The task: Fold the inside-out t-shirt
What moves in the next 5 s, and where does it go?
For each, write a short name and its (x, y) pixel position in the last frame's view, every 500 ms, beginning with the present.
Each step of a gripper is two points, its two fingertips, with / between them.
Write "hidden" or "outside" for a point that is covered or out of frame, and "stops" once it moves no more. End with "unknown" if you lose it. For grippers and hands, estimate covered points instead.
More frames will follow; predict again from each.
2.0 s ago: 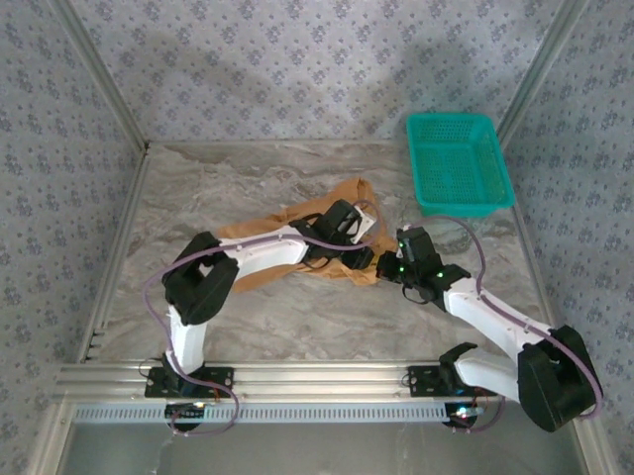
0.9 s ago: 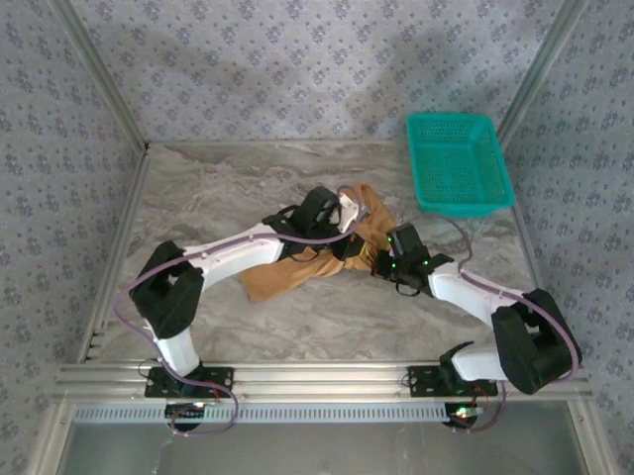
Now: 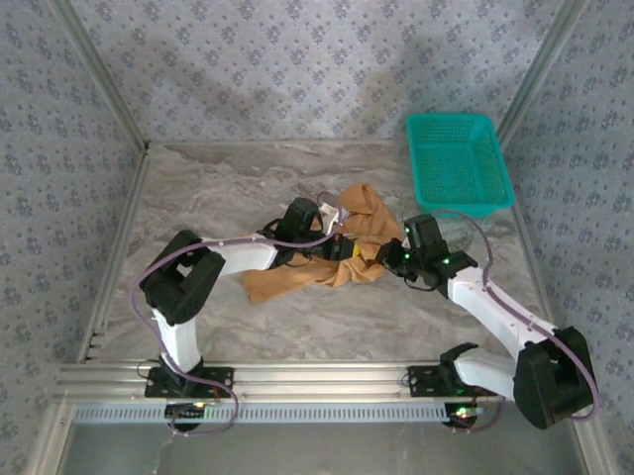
orange t-shirt: (321, 246) (321, 246) (321, 246) (321, 246) (326, 246) (330, 246) (330, 246) (330, 246) (330, 246) (333, 241) (334, 239)
robot's left gripper: (358, 251)/(358, 251) (359, 251)/(359, 251) (359, 249)/(359, 249) (360, 248)/(360, 248) (346, 240)/(353, 241) (308, 235)/(318, 236) (255, 252)/(268, 252) (238, 265)/(257, 260) (248, 266)/(261, 262) (250, 251)/(250, 251) (252, 228)/(252, 228)
robot's right gripper: (379, 257)/(382, 259) (369, 251)/(378, 259) (365, 249)/(373, 260) (373, 251)/(373, 251) (391, 235)/(391, 235) (382, 208)/(383, 209) (365, 222)/(372, 225) (361, 237)/(374, 238) (372, 227)/(372, 227) (407, 212)/(408, 212) (409, 225)/(409, 225)

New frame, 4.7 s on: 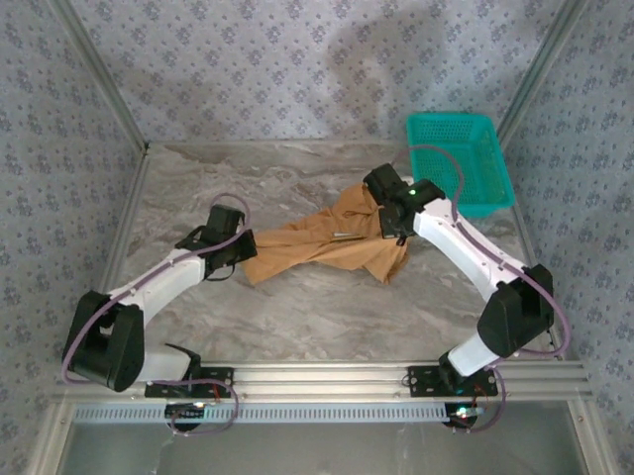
orange t-shirt: (334, 239) (334, 239) (334, 239) (334, 239) (322, 225) (306, 180) (317, 218) (326, 251) (327, 257) stops
robot's left gripper: (249, 246)/(249, 246) (243, 229)/(263, 224) (242, 270)/(257, 265) (254, 267)/(258, 265) (241, 224)/(241, 224) (179, 119)/(179, 119) (198, 146)/(198, 146) (250, 222)/(250, 222) (242, 210)/(253, 202) (253, 247)/(262, 239) (247, 251)/(259, 241)
robot's right gripper: (406, 225)/(406, 225) (399, 222)/(399, 222) (394, 225)/(394, 225) (396, 223)/(396, 223) (397, 205)/(397, 205) (423, 120)/(423, 120) (434, 143)/(434, 143) (410, 205)/(410, 205) stops

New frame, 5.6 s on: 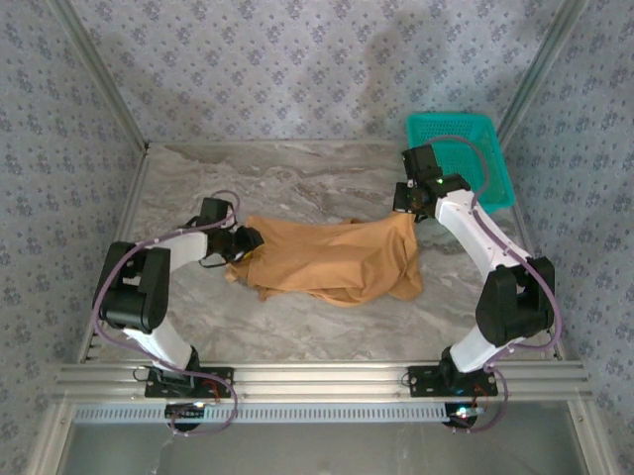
orange t-shirt: (327, 257) (325, 242) (321, 214) (308, 160) (304, 196) (307, 244) (324, 236) (325, 234) (319, 234) (309, 236) (309, 236)
robot's left gripper: (254, 250)/(262, 243) (253, 232)/(253, 232) (212, 140)/(212, 140) (139, 99)/(139, 99) (102, 98)/(102, 98) (190, 175)/(203, 167) (202, 232)/(218, 224) (229, 265)/(238, 258) (223, 269)/(223, 269) (195, 264)/(195, 264) (196, 267)/(196, 267)
robot's right gripper: (410, 202)/(410, 202) (412, 201)/(412, 201) (423, 154)/(423, 154) (457, 98)/(457, 98) (503, 93)/(503, 93) (382, 116)/(396, 121) (375, 192)/(394, 197) (388, 227)/(408, 230) (394, 257)/(414, 260) (401, 253)/(419, 257) (381, 218)/(395, 221)

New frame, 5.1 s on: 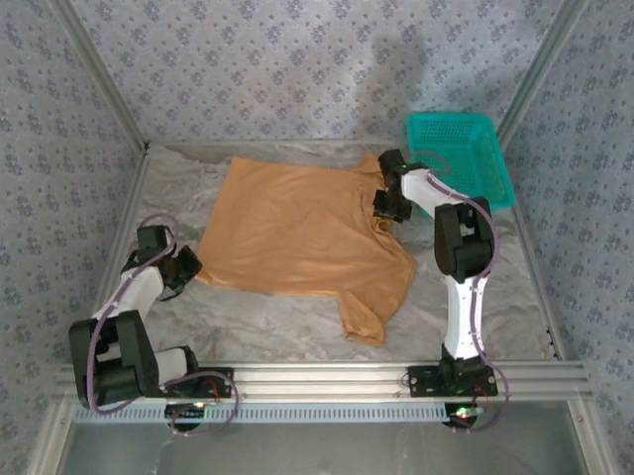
orange t-shirt: (309, 236) (308, 233) (308, 229) (308, 229) (298, 223) (272, 208) (256, 205) (282, 229) (307, 251) (306, 260) (306, 260)
robot's left gripper: (196, 267)/(196, 267) (192, 265)/(192, 265) (192, 264)/(192, 264) (196, 261)/(196, 261) (195, 261)/(195, 261) (169, 207)/(169, 207) (93, 152)/(93, 152) (105, 125)/(105, 125) (183, 198)/(196, 185) (220, 214)/(240, 199) (215, 251)/(234, 234)
robot's right gripper: (382, 216)/(391, 219) (393, 178)/(393, 179) (389, 187)/(410, 189) (380, 288)/(400, 291) (372, 306)/(375, 307) (379, 202)/(379, 202) (433, 153)/(433, 153) (434, 116)/(434, 116) (361, 143)/(377, 150) (353, 188)/(374, 196) (359, 179)/(374, 184)

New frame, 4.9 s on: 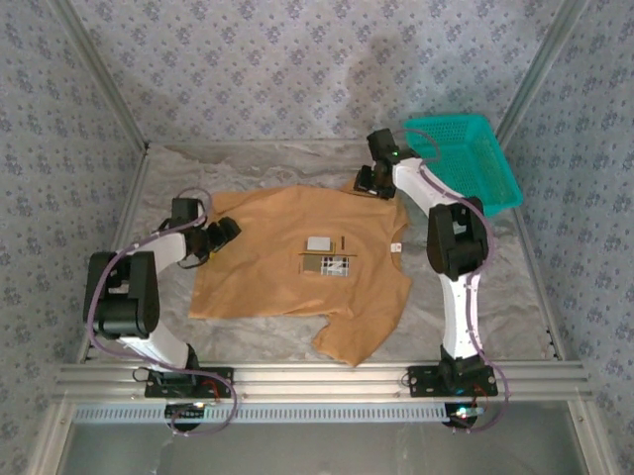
orange t-shirt: (306, 260) (306, 260) (306, 260) (306, 250) (305, 246) (297, 237) (294, 236) (296, 239) (303, 248) (313, 257) (313, 257)
robot's left gripper: (217, 248)/(236, 232) (216, 246)/(234, 230) (219, 247)/(236, 233) (222, 248)/(240, 234) (225, 231)/(242, 216) (203, 207)/(217, 191) (204, 211)/(223, 195) (204, 264)/(219, 244) (196, 270)/(211, 249) (202, 251)/(220, 234) (214, 208)/(229, 193)
robot's right gripper: (361, 188)/(375, 193) (360, 183)/(370, 185) (356, 164)/(356, 164) (337, 136)/(365, 145) (356, 189)/(373, 195) (378, 194)/(389, 200) (358, 196)/(380, 203) (346, 302)/(359, 302) (372, 318)/(385, 320) (365, 262)/(390, 269) (357, 173)/(376, 181)

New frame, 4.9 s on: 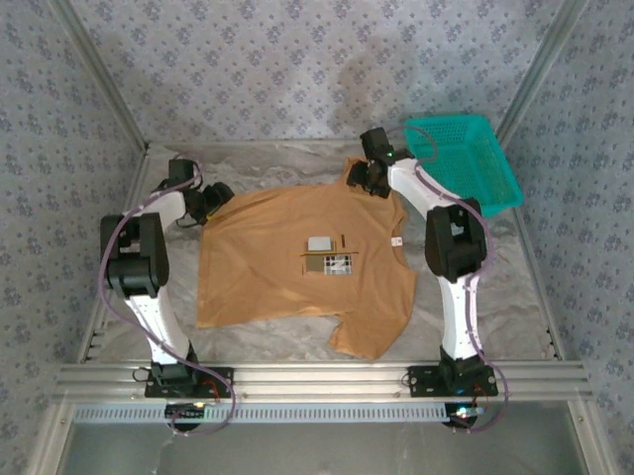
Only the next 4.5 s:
orange t-shirt: (313, 257) (313, 257) (313, 257) (313, 257) (313, 255) (300, 239) (300, 222) stops
robot's left gripper: (214, 213)/(230, 198) (208, 206)/(222, 191) (214, 220)/(227, 207) (218, 241)/(233, 230) (220, 260)/(236, 247) (219, 215)/(233, 201) (213, 211)/(228, 197) (186, 248)/(199, 233) (190, 262)/(200, 247) (192, 259)/(202, 244)
robot's right gripper: (356, 182)/(376, 189) (361, 156)/(379, 166) (363, 159)/(366, 162) (357, 147)/(357, 147) (350, 150)/(371, 163) (354, 186)/(375, 196) (358, 154)/(376, 167) (345, 199)/(357, 202) (336, 314)/(352, 311) (335, 318)/(350, 316)

